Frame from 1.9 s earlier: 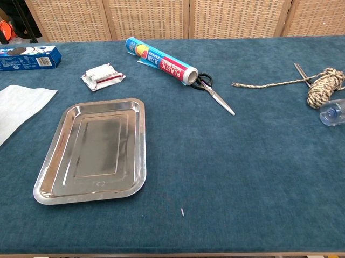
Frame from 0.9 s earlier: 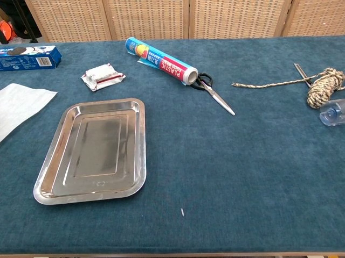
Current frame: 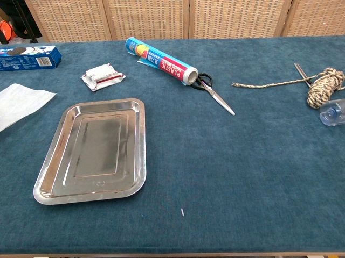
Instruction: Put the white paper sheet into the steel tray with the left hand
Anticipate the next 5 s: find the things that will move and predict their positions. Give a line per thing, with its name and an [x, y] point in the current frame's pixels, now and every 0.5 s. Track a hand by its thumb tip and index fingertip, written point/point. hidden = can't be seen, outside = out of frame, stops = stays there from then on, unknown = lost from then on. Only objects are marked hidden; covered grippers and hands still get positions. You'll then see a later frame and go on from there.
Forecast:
white paper sheet: [7, 108] [3, 110] [6, 113] [6, 114] [7, 107] [9, 91] [19, 60] [31, 48] [62, 41] [90, 56] [93, 77]
left five-fingered robot hand: outside outside outside outside outside outside outside outside outside [64, 6]/[69, 6] [82, 40]/[88, 39]

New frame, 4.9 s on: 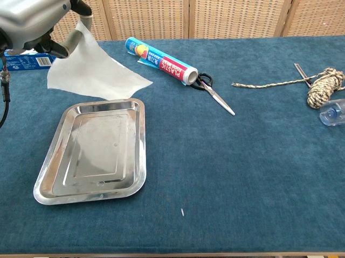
white paper sheet: [92, 73] [101, 95] [121, 101] [120, 112] [115, 124] [110, 134] [102, 138] [100, 141] [99, 145] [101, 145] [102, 145]
left five-fingered robot hand: [80, 32]/[86, 31] [91, 71]/[96, 71] [114, 85]/[121, 87] [102, 100]/[108, 104] [89, 114]/[95, 119] [86, 119]/[91, 127] [78, 119]/[81, 128] [75, 130]/[77, 138] [71, 140]/[73, 147] [76, 145]/[79, 151] [77, 150]/[80, 155]

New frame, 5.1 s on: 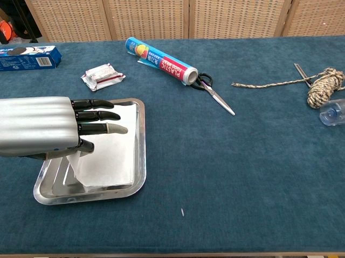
white paper sheet: [102, 145] [103, 144] [103, 144] [102, 144] [100, 144] [99, 144] [98, 145] [96, 147] stops
left five-fingered robot hand: [77, 151]/[80, 156] [80, 154]/[82, 159] [79, 156]/[81, 161] [75, 159]/[81, 162] [69, 165]/[84, 162] [64, 164]/[88, 159] [60, 169]/[97, 159] [53, 176]/[104, 161] [46, 175]/[105, 153] [33, 150]/[87, 123] [5, 99]/[44, 74]

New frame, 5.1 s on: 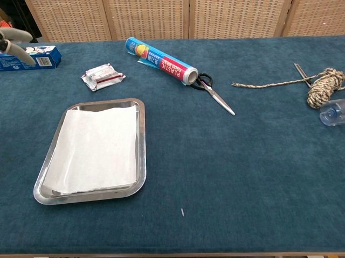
left five-fingered robot hand: [0, 89]/[35, 64] [36, 121]/[61, 105] [62, 133]/[88, 114] [72, 152]/[102, 127] [67, 168]/[100, 142] [65, 177]/[99, 151] [68, 180]/[101, 153] [71, 181]/[103, 152] [71, 163]/[103, 134] [68, 140]/[101, 109] outside

